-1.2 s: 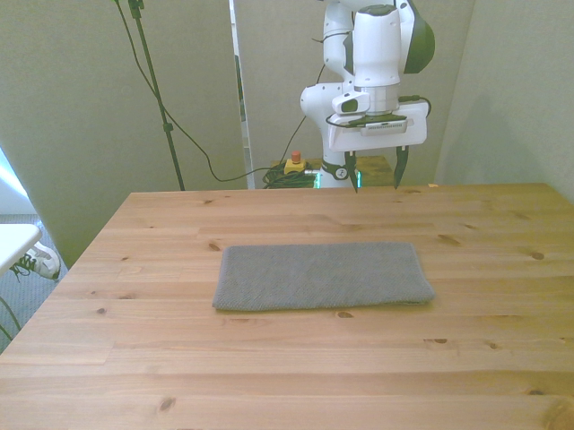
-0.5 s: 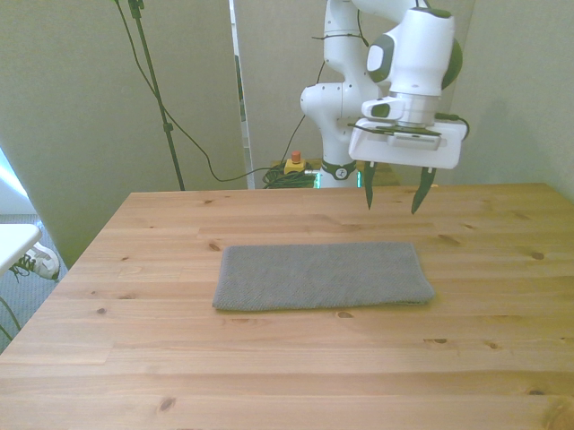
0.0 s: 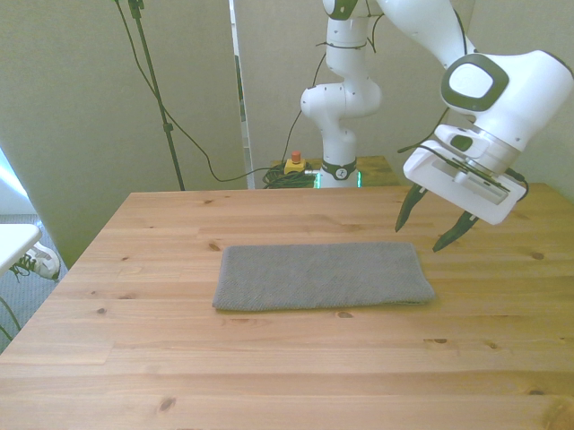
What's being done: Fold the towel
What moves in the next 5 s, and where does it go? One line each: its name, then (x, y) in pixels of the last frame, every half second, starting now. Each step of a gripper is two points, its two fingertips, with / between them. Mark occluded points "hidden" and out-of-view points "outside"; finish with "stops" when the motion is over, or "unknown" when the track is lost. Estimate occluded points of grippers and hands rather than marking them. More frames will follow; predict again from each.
grey towel: (322, 276) (322, 276) (322, 276) (322, 276) (322, 276) (320, 275) (315, 274) (310, 272) (306, 268) (300, 265) (291, 262)
gripper: (399, 228)/(434, 247) (409, 240)/(440, 261) (406, 246)/(433, 268) (384, 250)/(411, 274) (387, 255)/(409, 273) (397, 262)/(410, 273) (401, 258)/(401, 258) (374, 236)/(374, 236) (350, 231)/(350, 231) (339, 214)/(339, 214) (307, 217)/(307, 217)

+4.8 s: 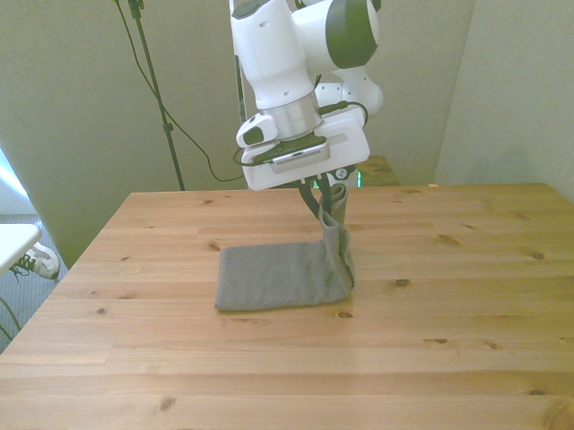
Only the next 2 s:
grey towel: (294, 263) (286, 260) (275, 255) (275, 264) (275, 270)
gripper: (322, 219)/(322, 219) (289, 220)/(289, 220) (256, 220)/(256, 220) (244, 221)/(252, 220) (237, 200)/(267, 200)

